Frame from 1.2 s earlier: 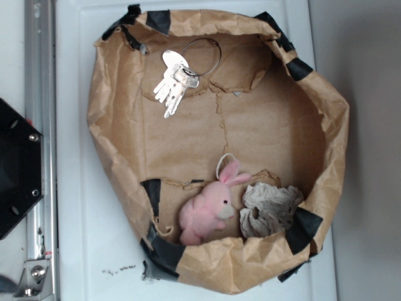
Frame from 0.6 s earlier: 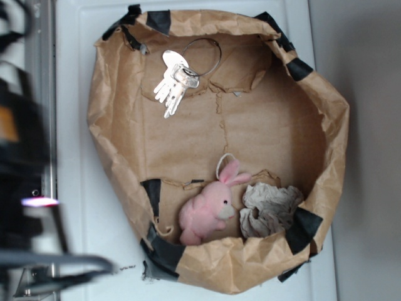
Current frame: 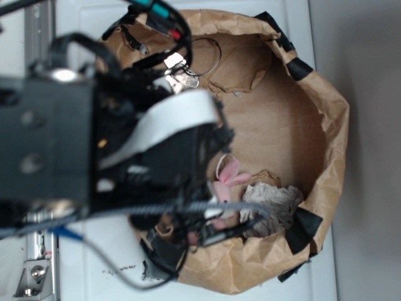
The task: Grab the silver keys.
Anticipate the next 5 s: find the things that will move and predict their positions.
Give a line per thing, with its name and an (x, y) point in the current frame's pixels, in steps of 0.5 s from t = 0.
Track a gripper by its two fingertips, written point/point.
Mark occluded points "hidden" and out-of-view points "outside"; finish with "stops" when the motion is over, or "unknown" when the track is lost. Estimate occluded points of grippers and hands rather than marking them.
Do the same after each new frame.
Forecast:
robot's right gripper: (172, 140)/(197, 213) (207, 115)/(237, 171) (206, 104)/(238, 151) (206, 102)/(238, 150) (206, 102)/(238, 149) (197, 76)/(228, 123) (195, 64)/(227, 110) (199, 67)/(230, 111) (219, 61)/(249, 103) (221, 58)/(251, 101) (210, 46)/(236, 91)

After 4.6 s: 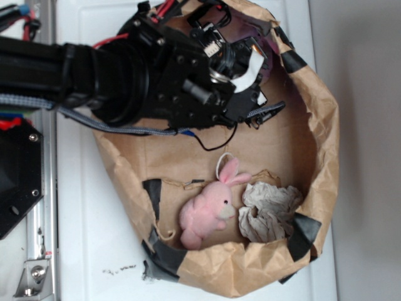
silver keys on a ring: hidden hidden (180, 78) (180, 78) (181, 78) (180, 77) (180, 77) (176, 77) hidden (167, 129) (174, 134)
robot's right gripper: (220, 56)/(249, 99) (207, 44)/(231, 89) (185, 40)/(204, 90) (188, 37)/(206, 87) (190, 34)/(208, 82) (191, 32)/(203, 61) (192, 42)/(200, 61) (186, 45)/(192, 58) (176, 56)/(181, 69) (161, 92)/(166, 108) (185, 106)/(189, 121)

